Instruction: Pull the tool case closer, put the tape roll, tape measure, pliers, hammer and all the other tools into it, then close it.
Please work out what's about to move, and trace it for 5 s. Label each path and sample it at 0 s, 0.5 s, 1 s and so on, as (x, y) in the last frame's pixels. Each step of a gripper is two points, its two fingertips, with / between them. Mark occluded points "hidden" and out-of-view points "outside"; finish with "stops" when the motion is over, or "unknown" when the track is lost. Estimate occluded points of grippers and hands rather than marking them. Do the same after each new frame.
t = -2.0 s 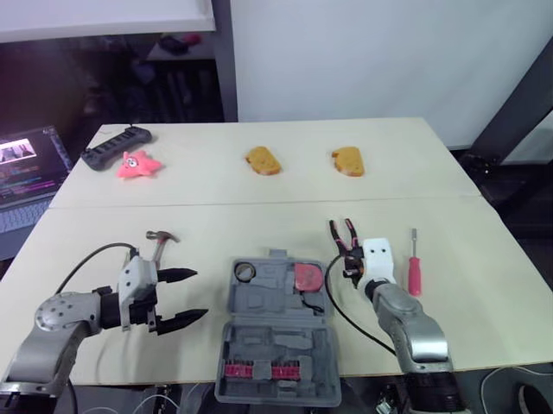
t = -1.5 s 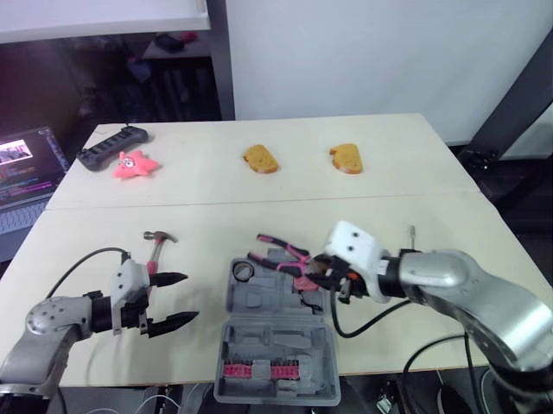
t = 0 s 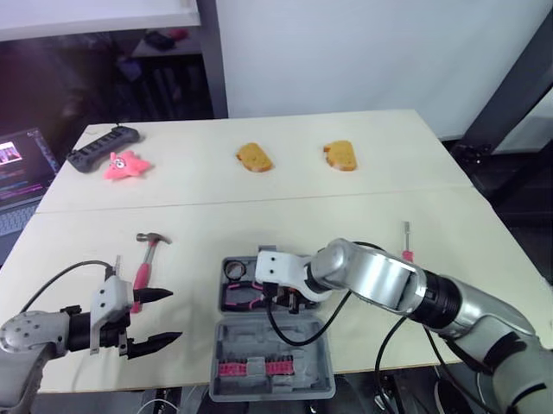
left gripper: (174, 293)/(182, 333) (174, 290)/(183, 330) (175, 288)/(184, 328) (175, 289)/(184, 329) (173, 291)/(182, 329) (171, 292)/(180, 330) (171, 290)/(180, 329) (171, 289)/(180, 328) (171, 288)/(180, 327) (191, 300)/(197, 320) (212, 311)/(213, 314)
right gripper: (282, 292)/(278, 303) (278, 290)/(275, 302) (273, 290)/(269, 302) (258, 296)/(256, 300) (258, 299)/(256, 304) (258, 303)/(256, 306) (257, 304)/(254, 307) (255, 304)/(252, 308) (253, 305)/(251, 309) (301, 313)/(299, 316) (348, 320)/(347, 323)

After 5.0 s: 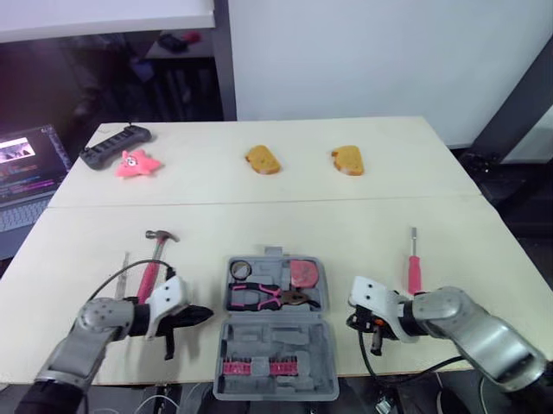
pink and black pliers: (271, 297) (273, 291) (275, 272) (277, 261) (279, 254) (276, 258) (274, 262) (269, 266) stops
grey tool case: (276, 328) (278, 320) (283, 297) (285, 284) (286, 275) (284, 280) (283, 285) (278, 290) stops
left gripper: (212, 311)/(213, 314) (230, 303)/(232, 306) (239, 285)/(241, 287) (243, 274)/(244, 276) (245, 267)/(247, 268) (242, 271)/(244, 273) (240, 275)/(241, 278) (235, 280)/(237, 283) (232, 283)/(234, 285) (232, 285)/(234, 286) (219, 286)/(220, 288)
right gripper: (348, 320)/(347, 323) (322, 302)/(321, 305) (314, 277)/(313, 279) (316, 268)/(315, 271) (318, 262)/(316, 265) (317, 267)/(315, 270) (317, 272)/(315, 275) (313, 275)/(311, 277) (309, 275)/(307, 278) (310, 276)/(309, 278) (323, 276)/(321, 279)

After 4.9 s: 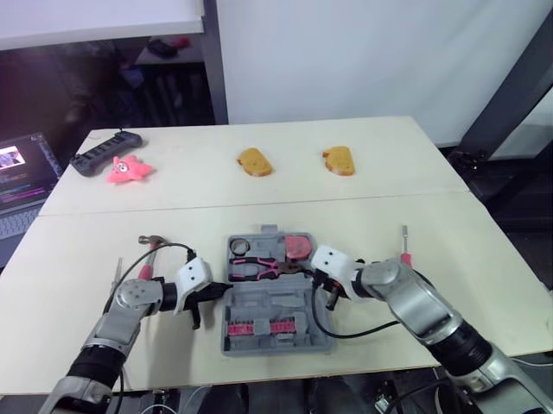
clear tester screwdriver: (115, 286) (118, 282) (121, 280) (121, 280) (121, 280) (121, 280) (122, 280) (123, 279) (105, 251) (164, 253) (245, 264)
pink-handled hammer: (148, 272) (150, 269) (153, 267) (153, 267) (153, 267) (154, 267) stops
left gripper: (232, 285)/(234, 287) (164, 288)/(166, 292) (61, 293)/(77, 306) (55, 289)/(86, 302) (98, 271)/(132, 272) (110, 265)/(141, 265) (113, 276)/(140, 274) (119, 282)/(132, 282) (102, 259)/(110, 260) (163, 258)/(167, 261) (246, 263)/(245, 268)
right gripper: (313, 277)/(311, 279) (362, 273)/(361, 276) (452, 265)/(430, 295) (438, 266)/(413, 297) (355, 241)/(336, 277) (310, 247)/(297, 291) (312, 250)/(298, 293) (313, 250)/(298, 292) (313, 249)/(297, 289) (312, 248)/(294, 286) (310, 248)/(290, 282)

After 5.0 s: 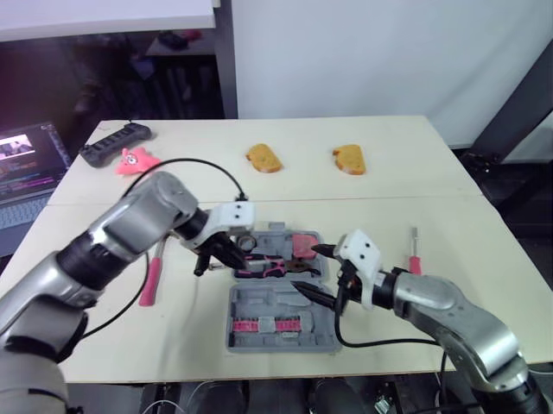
clear tester screwdriver: (245, 264) (258, 292) (263, 288) (267, 284) (272, 290) (272, 289) (266, 281) (265, 278) (267, 280) stops
left gripper: (246, 263)/(245, 268) (254, 290)/(252, 296) (260, 286)/(258, 292) (266, 282)/(264, 288) (272, 288)/(270, 295) (273, 288)/(271, 294) (266, 279)/(264, 285) (264, 276)/(263, 282) (267, 277)/(265, 283) stops
right gripper: (310, 248)/(290, 282) (333, 274)/(316, 315) (333, 272)/(317, 311) (333, 269)/(317, 308) (335, 271)/(318, 310) (335, 272)/(318, 311) (332, 272)/(315, 310) (331, 273)/(313, 311) (330, 275)/(313, 314) stops

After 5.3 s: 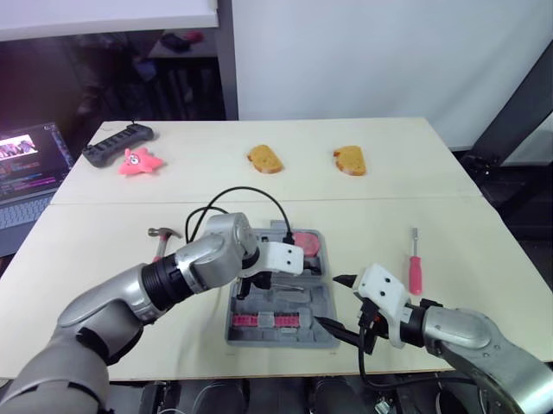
left gripper: (270, 282)/(268, 288) (270, 282)/(268, 289) (279, 275)/(270, 288) (277, 265)/(269, 285) (271, 278)/(269, 286) (272, 283)/(270, 288) (272, 285)/(270, 289) (226, 280)/(229, 288) (150, 269)/(162, 286) (74, 258)/(95, 283) (105, 254)/(128, 277)
right gripper: (332, 279)/(314, 317) (332, 279)/(314, 316) (332, 277)/(313, 314) (332, 277)/(313, 315) (334, 278)/(315, 316) (336, 281)/(317, 318) (338, 281)/(318, 317) (370, 282)/(347, 316) (422, 285)/(393, 314) (473, 288)/(440, 313) (442, 266)/(411, 293)

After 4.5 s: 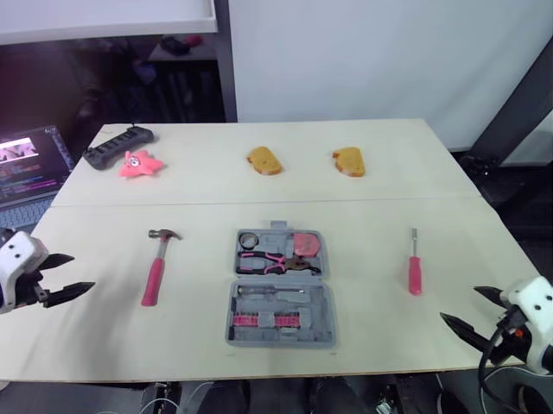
pink-handled hammer: (157, 266) (157, 266) (157, 266) (157, 266) (152, 263) (143, 258) (202, 283) (263, 298) (277, 301) (282, 303) (284, 304)
left gripper: (74, 258)/(95, 283) (105, 254)/(128, 277) (128, 253)/(151, 269) (144, 255)/(168, 261) (147, 254)/(166, 256) (141, 251)/(152, 254) (217, 275)/(218, 283) (280, 295)/(279, 302) (295, 299)/(293, 306) stops
right gripper: (473, 288)/(440, 313) (442, 266)/(411, 293) (402, 255)/(378, 288) (357, 251)/(341, 292) (341, 252)/(327, 295) (346, 257)/(330, 298) (371, 269)/(348, 303) (395, 278)/(369, 311) (397, 280)/(370, 312) (394, 282)/(366, 312) (391, 282)/(363, 313)

